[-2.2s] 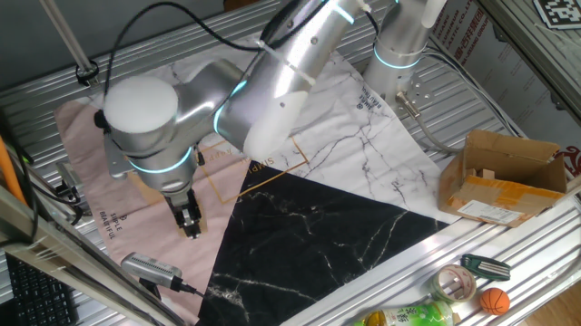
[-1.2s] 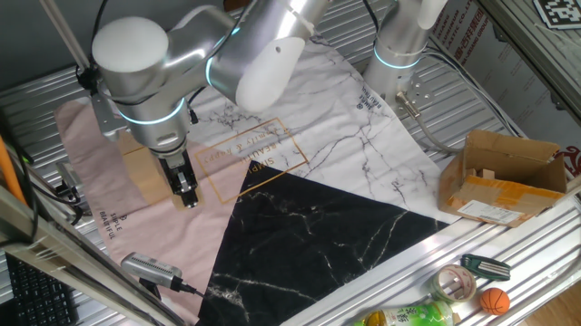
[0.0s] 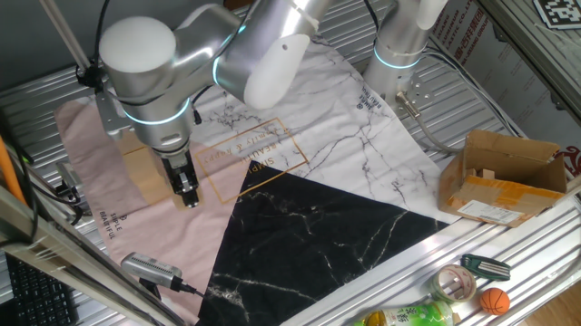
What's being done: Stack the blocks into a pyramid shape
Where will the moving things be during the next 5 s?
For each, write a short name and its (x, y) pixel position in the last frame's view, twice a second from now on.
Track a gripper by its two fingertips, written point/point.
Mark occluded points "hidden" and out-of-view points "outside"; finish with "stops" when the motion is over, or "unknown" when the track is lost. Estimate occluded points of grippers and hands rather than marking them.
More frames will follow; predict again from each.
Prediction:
small wooden block: (189, 197) (187, 197) (184, 197) (172, 190) (159, 183) (153, 187) stops
gripper: (190, 202)/(182, 181) (190, 201)/(183, 180) (181, 196)/(172, 176) (166, 187)/(157, 168) (160, 188)/(150, 168) stops

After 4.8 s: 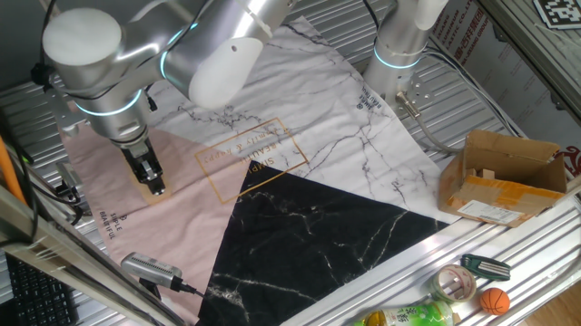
small wooden block: (154, 187) (154, 187) (156, 185) (157, 185) (155, 185) (151, 185) (147, 185) (131, 187) (118, 189) stops
gripper: (157, 189)/(146, 170) (158, 189)/(147, 170) (158, 188)/(148, 169) (158, 188)/(147, 169) (157, 190)/(145, 170) (158, 189)/(146, 169) (149, 188)/(138, 169) (139, 185)/(128, 167) (124, 191)/(114, 172) stops

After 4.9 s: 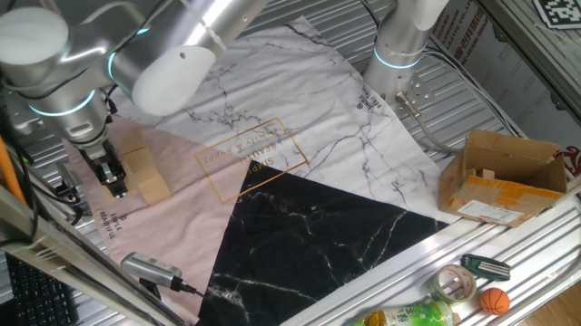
small wooden block: (116, 189) (119, 187) (117, 187) (116, 188) (117, 183) (121, 175) (126, 164) (131, 156) (132, 150) (128, 146) (127, 146)
gripper: (123, 191)/(115, 171) (124, 190)/(117, 170) (123, 191)/(117, 170) (123, 191)/(117, 170) (123, 186)/(117, 165) (129, 178)/(122, 158) (129, 168)/(122, 149) (137, 160)/(128, 142) (138, 155)/(129, 137) (134, 151)/(124, 134) (134, 151)/(124, 134)

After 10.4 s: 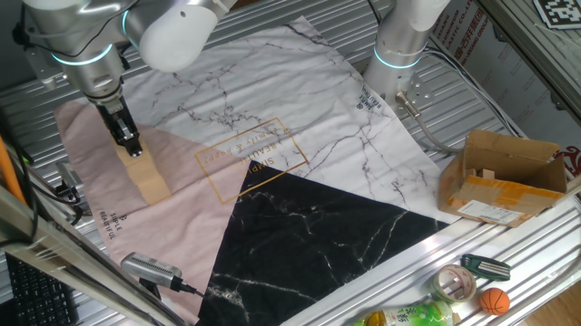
gripper: (137, 155)/(126, 138) (137, 155)/(126, 138) (137, 154)/(126, 138) (137, 155)/(126, 138) (137, 155)/(125, 137) (138, 155)/(124, 133) (135, 154)/(121, 131) (133, 152)/(119, 128) (141, 155)/(128, 129) (149, 157)/(142, 141) (143, 161)/(142, 159)

